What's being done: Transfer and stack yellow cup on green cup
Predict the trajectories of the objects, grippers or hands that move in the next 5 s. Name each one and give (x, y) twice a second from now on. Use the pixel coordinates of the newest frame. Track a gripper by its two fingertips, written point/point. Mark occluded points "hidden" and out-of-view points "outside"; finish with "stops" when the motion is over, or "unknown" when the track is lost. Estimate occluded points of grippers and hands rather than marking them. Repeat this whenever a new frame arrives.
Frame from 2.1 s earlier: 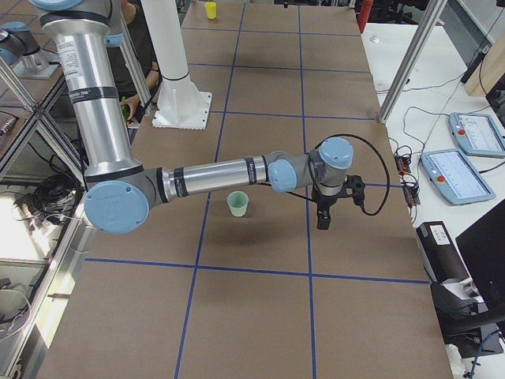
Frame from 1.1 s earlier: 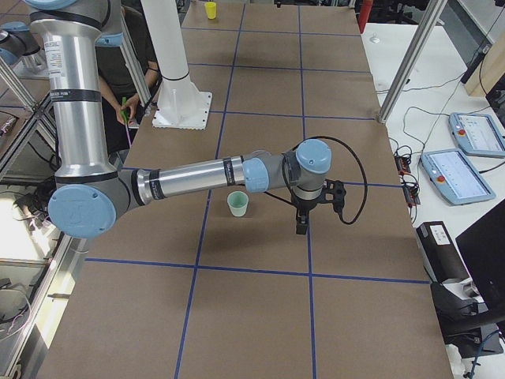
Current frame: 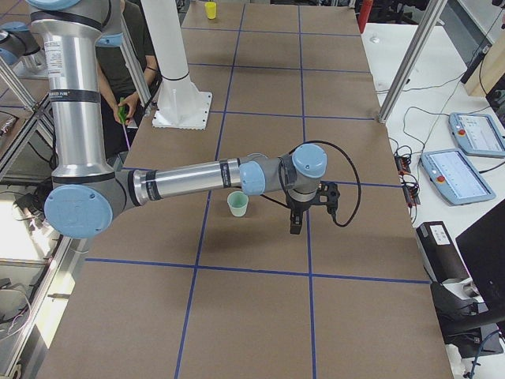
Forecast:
robot's left gripper: outside/(270, 4) outside/(269, 5) (256, 4)/(267, 9) (242, 5)/(255, 10) (228, 3)/(241, 5) (221, 6)/(233, 6) (213, 12)/(225, 11) (208, 15)/(220, 14) (208, 13)/(219, 12) stops
robot's right gripper: (295, 205)/(293, 230) (294, 205)/(293, 229) (292, 200)/(292, 224) (288, 197)/(289, 219) (289, 193)/(291, 216) (289, 190)/(291, 213) stops

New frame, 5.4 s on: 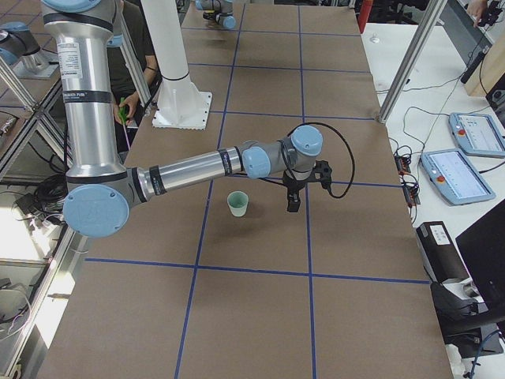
robot's left gripper: (204, 14)/(215, 12) (202, 13)/(213, 12) (203, 11)/(212, 10) outside outside outside outside outside outside outside (278, 1)/(284, 8)
robot's right gripper: (288, 186)/(290, 209) (287, 184)/(290, 206) (287, 183)/(289, 205) (285, 183)/(288, 205) (285, 182)/(288, 205) (285, 181)/(287, 204) (285, 178)/(287, 201) (286, 181)/(288, 204) (286, 178)/(288, 201) (286, 178)/(288, 201) (289, 175)/(293, 197)

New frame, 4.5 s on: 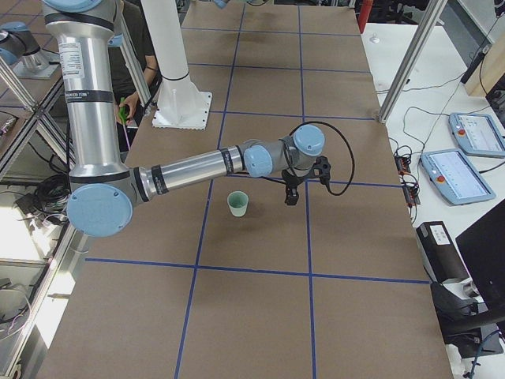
yellow cup: hidden hidden (311, 19) (302, 45) (294, 70) (286, 84) (278, 91) (270, 98) (267, 101) stops
robot's left gripper: outside (280, 2)/(285, 9) (313, 24)/(316, 31) (317, 61)/(315, 67) (302, 81)/(295, 85) (289, 93)/(279, 97) (281, 98)/(270, 102) (275, 104)/(263, 108) stops
robot's right gripper: (286, 178)/(288, 201) (290, 174)/(293, 196) (295, 165)/(302, 186) (299, 155)/(307, 175) (299, 144)/(308, 163) (288, 118)/(294, 137) (285, 107)/(288, 125) (280, 98)/(283, 116) (275, 97)/(278, 115) (271, 98)/(274, 114) (270, 100)/(271, 110)

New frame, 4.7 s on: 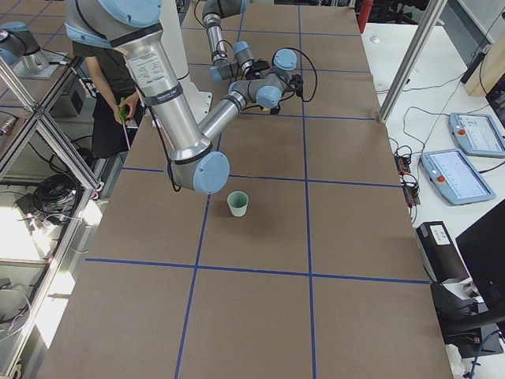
yellow cup: (267, 101) (267, 101) (267, 101) hidden hidden (273, 118) (267, 135) (255, 169) (246, 187) (241, 192) (241, 195)
robot's right gripper: (270, 98)/(272, 112) (270, 99)/(271, 109) (270, 100)/(271, 106) (270, 101)/(270, 104) (273, 101)/(273, 102) (275, 109)/(275, 110) (281, 144)/(281, 145) (259, 179)/(258, 180) (243, 192)/(243, 193) (239, 195)/(239, 196) (238, 198)/(237, 199)

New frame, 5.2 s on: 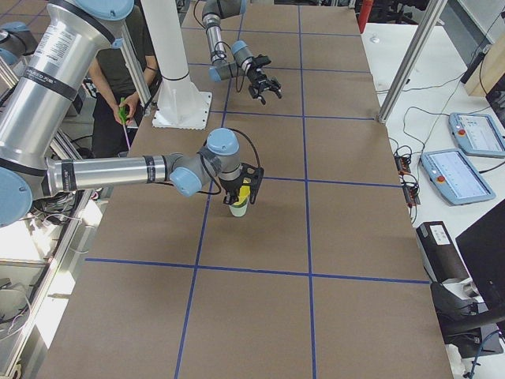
robot's left gripper: (280, 97)/(265, 103) (280, 98)/(265, 103) (284, 95)/(270, 100) (305, 84)/(295, 93) (322, 72)/(317, 84) (324, 61)/(321, 75) (325, 43)/(324, 57) (320, 30)/(318, 39) (308, 10)/(304, 17) outside/(298, 4) outside/(295, 2)
robot's right gripper: (237, 198)/(237, 200) (238, 197)/(236, 203) (246, 190)/(240, 206) (278, 182)/(272, 203) (304, 174)/(301, 195) (325, 179)/(323, 200) (328, 179)/(327, 200) (327, 182)/(326, 203) (324, 187)/(324, 209) (321, 199)/(321, 222) (318, 205)/(319, 229)

